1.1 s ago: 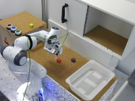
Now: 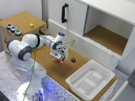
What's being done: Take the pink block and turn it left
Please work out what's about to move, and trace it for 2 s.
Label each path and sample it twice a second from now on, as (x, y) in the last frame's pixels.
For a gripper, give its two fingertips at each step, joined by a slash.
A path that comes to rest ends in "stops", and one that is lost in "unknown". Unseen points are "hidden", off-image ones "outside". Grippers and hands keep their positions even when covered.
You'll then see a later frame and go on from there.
pink block: (59, 60) (59, 60) (59, 60) (59, 60) (57, 58)
gripper: (62, 59)/(56, 56) (63, 60)/(57, 56) (62, 59)/(58, 57) (61, 58)/(59, 57) (60, 56)/(57, 55)

